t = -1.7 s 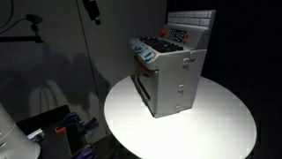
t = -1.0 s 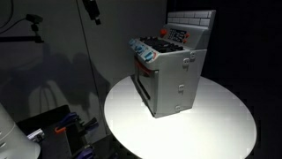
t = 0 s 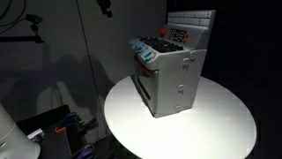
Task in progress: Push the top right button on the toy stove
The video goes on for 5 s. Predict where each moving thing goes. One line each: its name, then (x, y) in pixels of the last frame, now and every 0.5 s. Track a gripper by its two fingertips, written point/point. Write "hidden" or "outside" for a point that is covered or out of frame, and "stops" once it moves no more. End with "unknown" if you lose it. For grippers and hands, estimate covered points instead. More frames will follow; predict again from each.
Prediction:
gripper: (110, 17)/(105, 15) (126, 13)/(122, 13) (141, 13)/(137, 13) (145, 13)/(141, 13) (145, 13)/(141, 13) (153, 13)/(150, 13) (167, 14)/(163, 13) (178, 23)/(174, 21) (184, 29)/(180, 26) (186, 30)/(181, 28) (187, 33)/(183, 30)

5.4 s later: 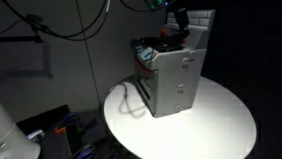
gripper: (187, 35)/(183, 32) (187, 37)/(183, 34) (188, 39)/(184, 35) (188, 39)/(184, 35) (188, 39)/(184, 35) (188, 39)/(185, 36) (189, 39)/(186, 36) (190, 40)/(187, 36) (187, 39)/(184, 35) (168, 32)/(166, 29) (152, 20)/(148, 20)

